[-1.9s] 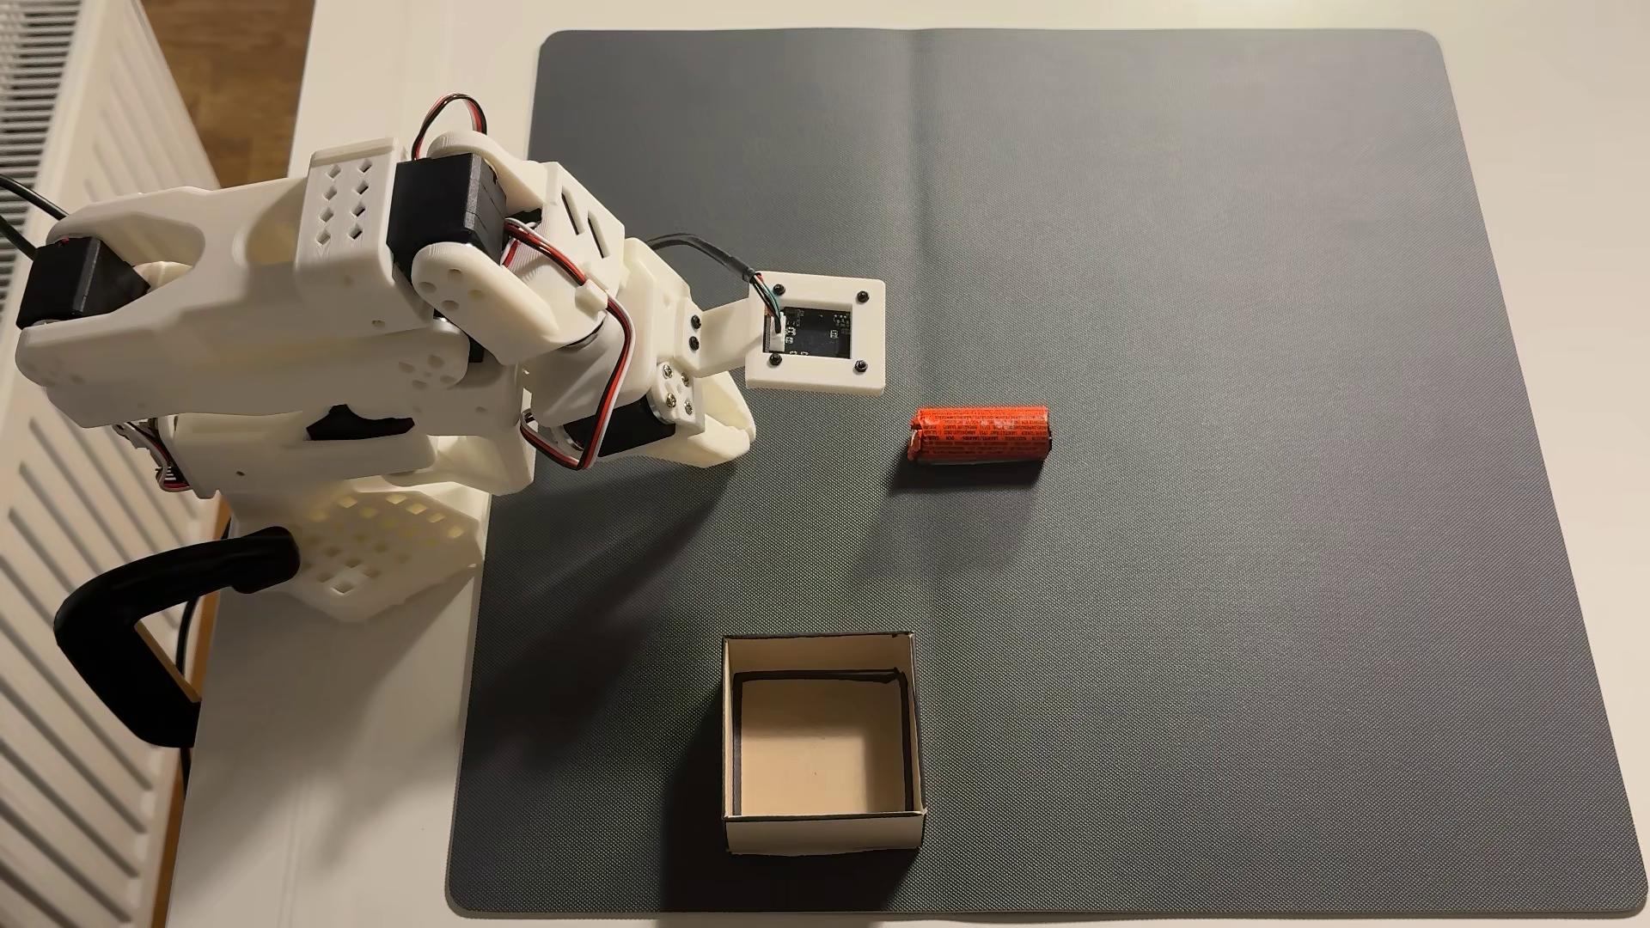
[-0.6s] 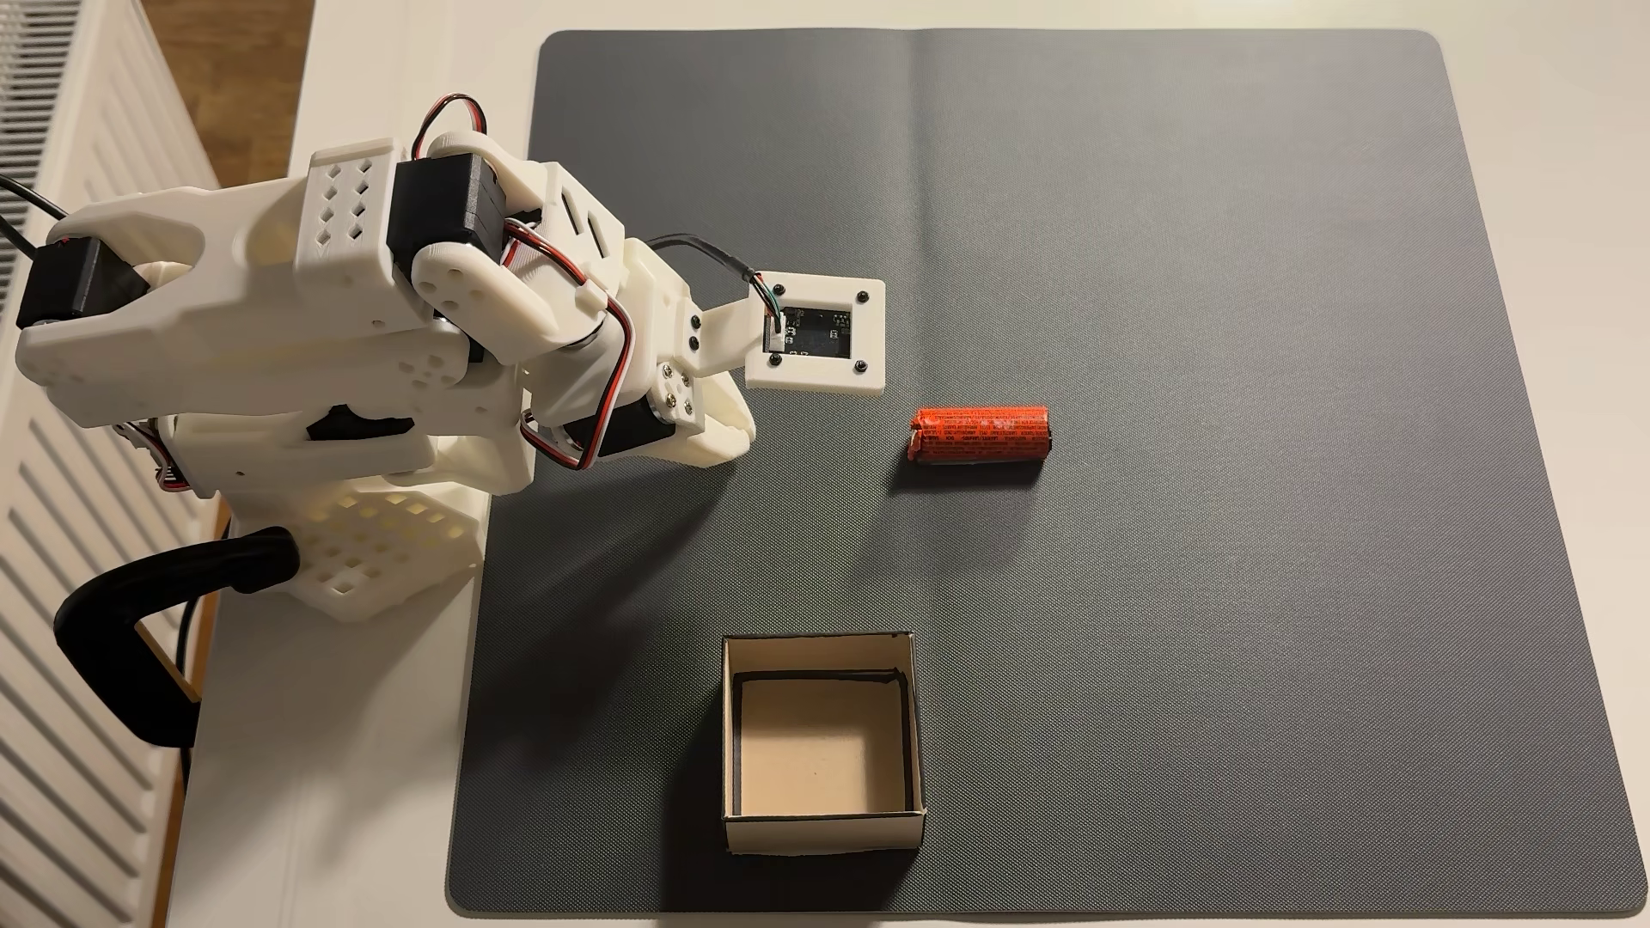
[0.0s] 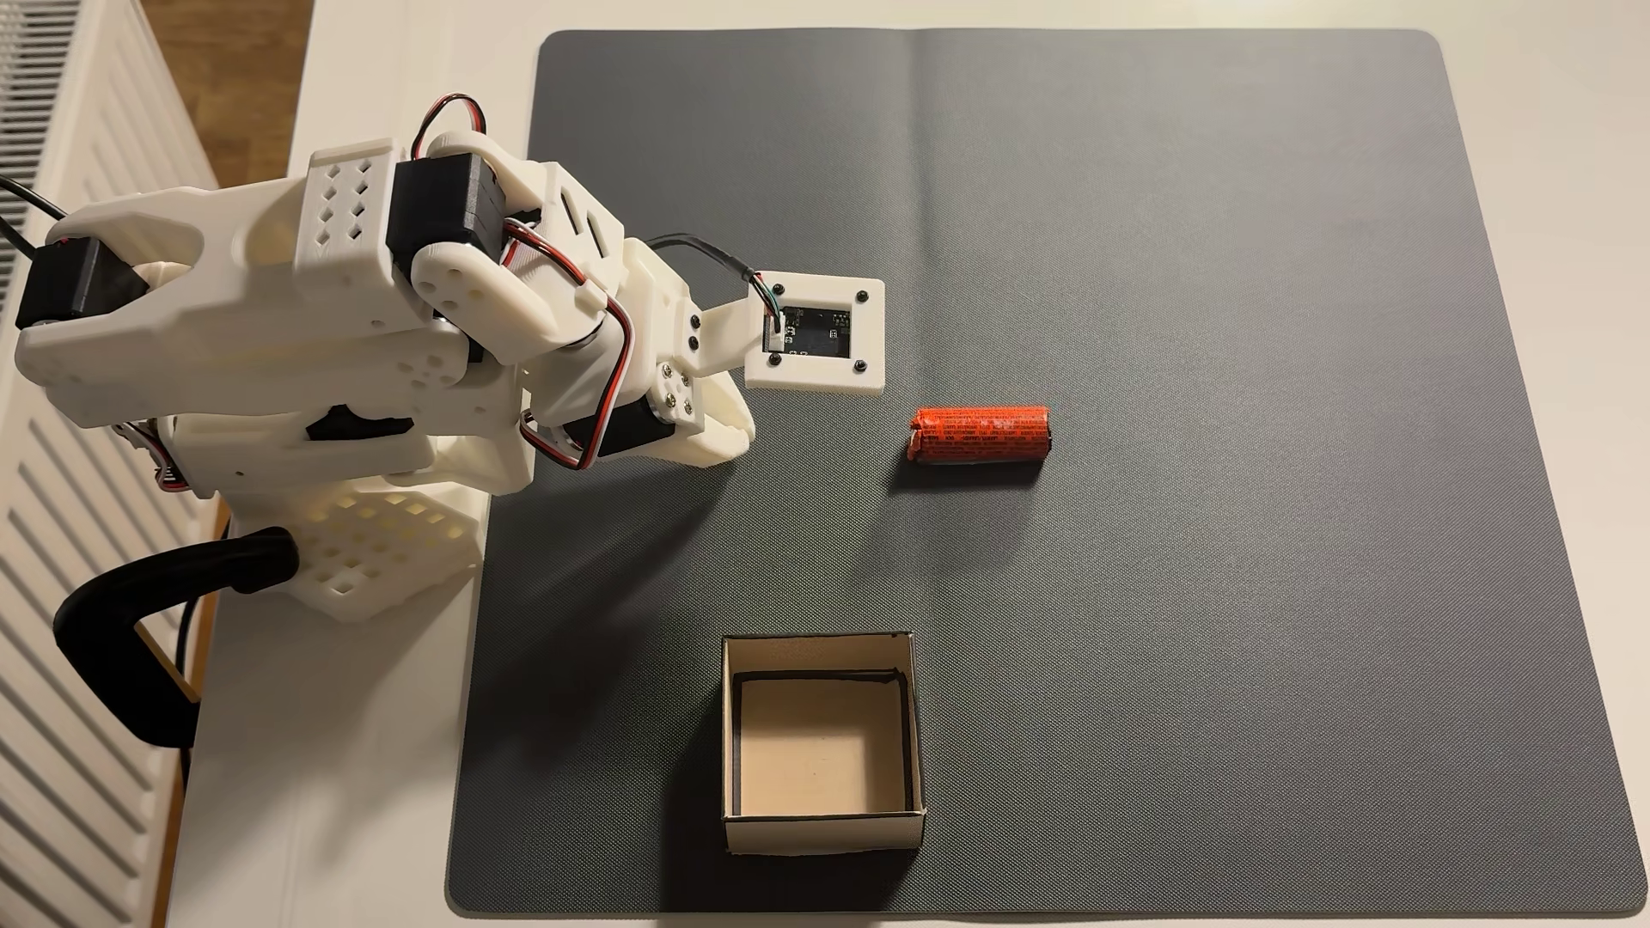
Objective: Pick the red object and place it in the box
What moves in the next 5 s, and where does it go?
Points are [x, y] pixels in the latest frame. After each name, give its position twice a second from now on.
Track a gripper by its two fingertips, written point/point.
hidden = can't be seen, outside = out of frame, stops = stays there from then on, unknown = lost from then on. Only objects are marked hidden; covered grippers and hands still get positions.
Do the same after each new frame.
red cylinder: [980, 436] [980, 436] [980, 436] [980, 436] [980, 436] [980, 428] [982, 428] [985, 423] [927, 498] [869, 574] [821, 635]
gripper: [779, 468]/[779, 468] [807, 376]/[807, 376] [867, 377]/[867, 377] [955, 410]/[890, 422] [979, 442]/[899, 456] [1001, 434]/[922, 445] [1000, 450]/[968, 454] [1008, 443]/[982, 448] [1018, 414]/[989, 423] [878, 623]/[849, 626] [827, 656]/[800, 659]

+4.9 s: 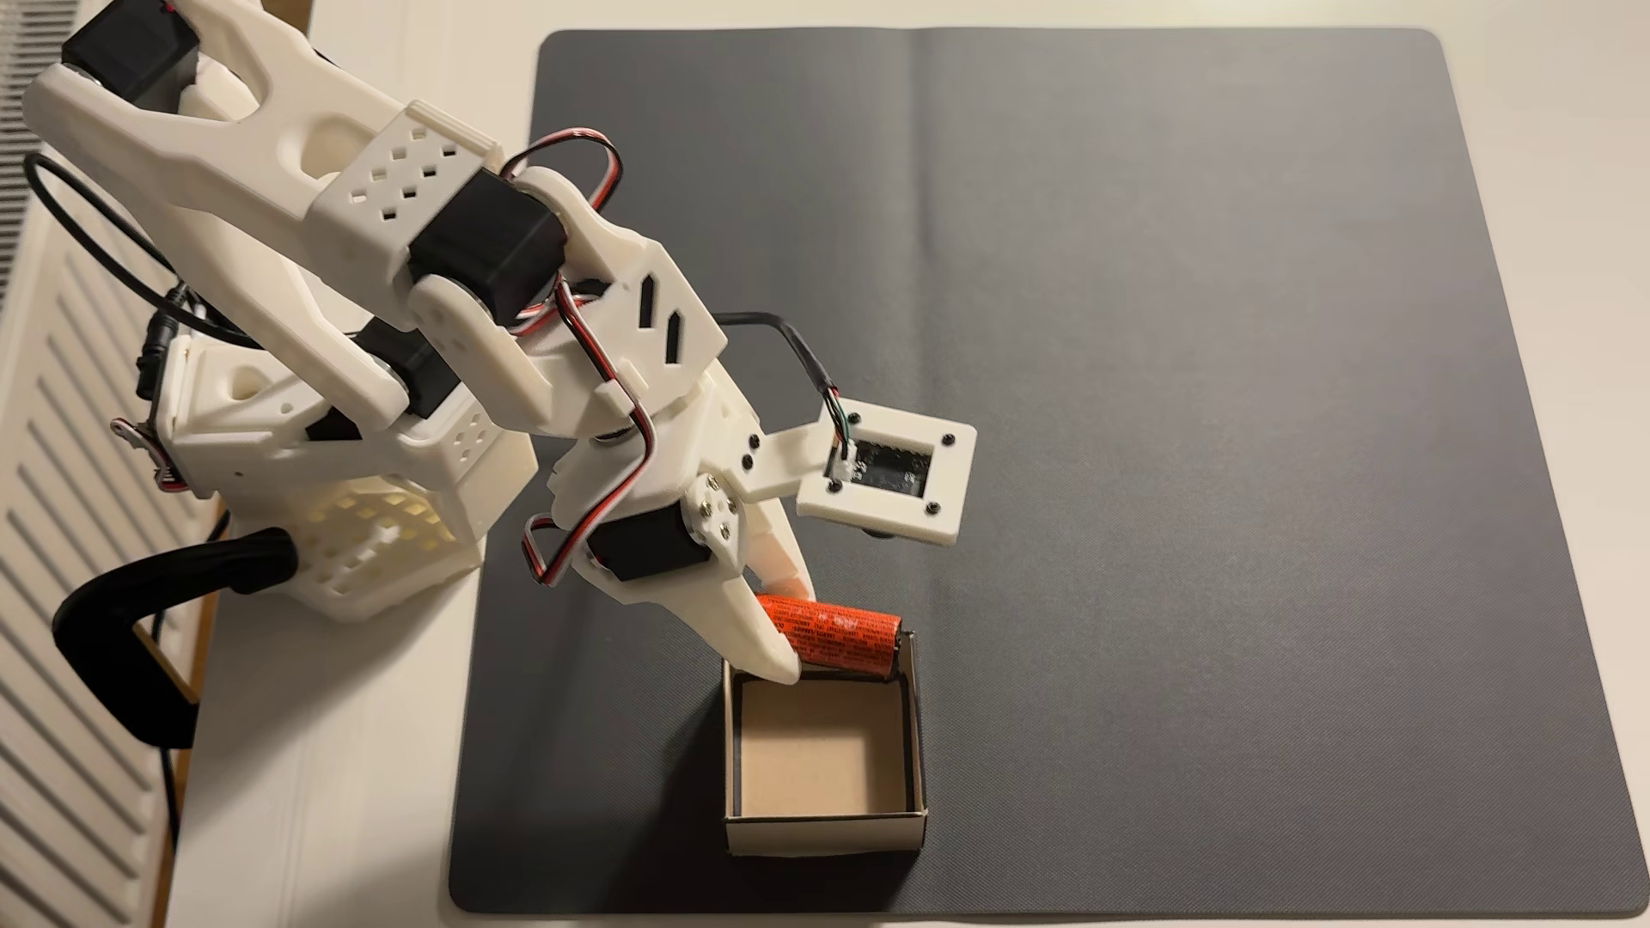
red cylinder: [822, 634] [816, 638] [810, 643] [822, 665] [827, 693] stops
gripper: [832, 655]/[804, 658] [827, 654]/[794, 658] [829, 651]/[795, 656] [836, 654]/[772, 663] [909, 510]/[845, 520] [942, 413]/[934, 415] [875, 476]/[875, 476] [843, 492]/[843, 493] [821, 500]/[820, 500] [825, 496]/[825, 496] [777, 478]/[777, 478]

